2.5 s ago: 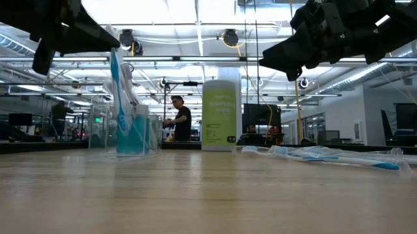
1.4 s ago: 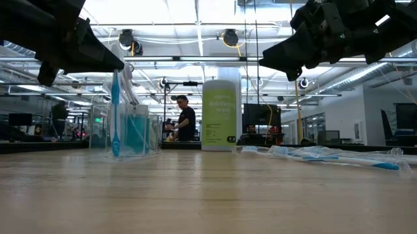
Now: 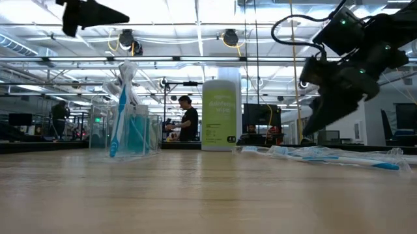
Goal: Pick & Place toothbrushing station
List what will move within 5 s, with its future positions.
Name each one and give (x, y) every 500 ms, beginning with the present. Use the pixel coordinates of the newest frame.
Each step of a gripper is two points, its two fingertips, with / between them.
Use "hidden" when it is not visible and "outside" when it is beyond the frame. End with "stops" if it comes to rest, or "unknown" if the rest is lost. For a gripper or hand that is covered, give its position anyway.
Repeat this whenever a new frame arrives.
wrapped blue and white toothbrush: (358, 155) (360, 155) (361, 155) (339, 136) (290, 70) (268, 16) (263, 19) (262, 19) (261, 22) (248, 12) hidden
wrapped blue and white toothbrush: (337, 159) (334, 159) (331, 159) (326, 159) (323, 159) stops
robot's left gripper: (130, 18)/outside (145, 32)/(155, 14) (153, 41)/(163, 23) (154, 41)/(164, 22) (155, 40)/(165, 21) (190, 10)/outside outside outside outside outside outside
robot's right gripper: (306, 130)/(303, 132) (363, 150)/(357, 153) (384, 186)/(376, 180) (349, 166)/(348, 165) (267, 47)/(266, 47) (256, 6)/(256, 6) (254, 7)/(253, 7) (253, 10)/(253, 11) (252, 13)/(252, 13) (252, 11)/(251, 15) (260, 34)/(258, 40)

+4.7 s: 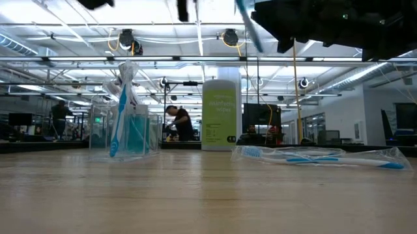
wrapped blue and white toothbrush: (240, 4) hidden hidden hidden hidden hidden (131, 18) (113, 60) (106, 82) (106, 92) (107, 102)
robot's left gripper: outside outside outside outside outside outside outside (111, 22)/(111, 22) (111, 53)/(111, 53) (112, 63)/(112, 62) (115, 75)/(115, 73)
robot's right gripper: (254, 9)/(251, 16) (270, 55)/(271, 57) (275, 62)/(277, 64) (281, 63)/(281, 65) (315, 42)/(310, 47) stops

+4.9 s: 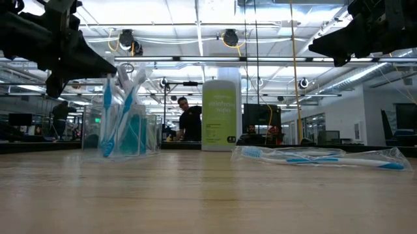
wrapped blue and white toothbrush: (107, 103) (107, 101) (108, 98) (114, 99) (126, 105) stops
wrapped blue and white toothbrush: (290, 153) (290, 153) (290, 153) (290, 153) (290, 153) (290, 153) (290, 153) (290, 153) (276, 132) (255, 93) (259, 71)
robot's left gripper: (114, 75)/(114, 75) (117, 69)/(117, 65) (116, 72)/(120, 53) (117, 35)/(118, 7) (118, 18)/outside (117, 27)/(120, 3) (119, 35)/(124, 12) stops
robot's right gripper: (313, 44)/(310, 48) (313, 44)/(310, 48) (313, 45)/(310, 48) (313, 45)/(310, 49) (303, 82)/(298, 84) (304, 142)/(300, 140) (301, 160)/(298, 157) (302, 161)/(301, 160) (280, 135)/(280, 134) (267, 97)/(267, 95) (271, 73)/(271, 72)

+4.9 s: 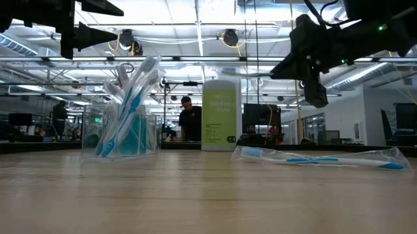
wrapped blue and white toothbrush: (261, 74) (250, 60) (257, 40) (316, 4) hidden (252, 17) (248, 24) (245, 31) (243, 33) (244, 26) (244, 20)
robot's left gripper: (119, 35)/(124, 13) (119, 35)/(124, 13) (119, 35)/(124, 13) (119, 35)/(124, 13) (119, 35)/(124, 13) (119, 35)/(124, 13) (119, 35)/(124, 13) (119, 42)/(126, 21) (146, 42)/(148, 18) (218, 21)/(227, 0) outside
robot's right gripper: (272, 75)/(272, 74) (259, 75)/(259, 75) (252, 45)/(252, 46) outside outside (249, 30)/(249, 31) (247, 40)/(247, 41) (247, 43)/(247, 44) (247, 41)/(247, 42) (249, 26)/(249, 26) (249, 26)/(249, 26)

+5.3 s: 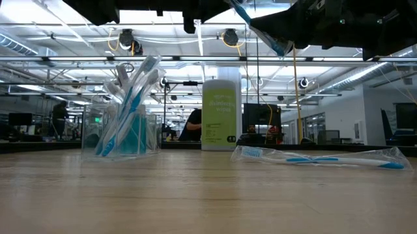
wrapped blue and white toothbrush: (245, 16) (219, 17) (154, 25) (106, 51) (107, 89) (110, 100) (112, 105) (112, 109) stops
robot's left gripper: outside (233, 3)/(233, 3) (161, 7)/(161, 7) (122, 35)/(122, 35) (126, 71)/(126, 71) (129, 89)/(129, 89) (127, 92)/(136, 87) (129, 70)/(145, 56) (137, 27)/(152, 11) (143, 29)/(159, 16) (144, 32)/(160, 19)
robot's right gripper: (249, 26)/(249, 26) (249, 31)/(248, 34) (250, 34)/(247, 40) (248, 43)/(246, 49) (248, 43)/(246, 48) (248, 43)/(246, 48) (248, 43)/(246, 48) (248, 43)/(246, 48) (254, 64)/(249, 70) (306, 150)/(294, 146) (308, 176)/(301, 170)

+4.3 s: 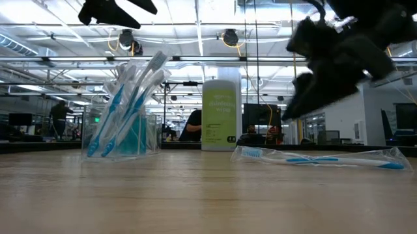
wrapped blue and white toothbrush: (323, 159) (319, 159) (309, 157) (285, 128) (264, 75) (280, 35) hidden hidden (279, 5) (275, 8) (271, 12)
robot's left gripper: (142, 26)/(157, 12) (143, 31)/(159, 18) (145, 33)/(161, 19) (145, 35)/(160, 21) (143, 43)/(158, 30) (144, 48)/(161, 37) (146, 54)/(163, 44) (147, 53)/(164, 43) (178, 41)/(192, 24) (234, 6)/outside outside
robot's right gripper: (287, 115)/(280, 116) (311, 177)/(301, 169) (302, 173)/(301, 172) (270, 115)/(270, 115) (256, 84)/(256, 84) (265, 41)/(265, 41) outside outside outside (264, 3)/(264, 3) (262, 9)/(262, 9)

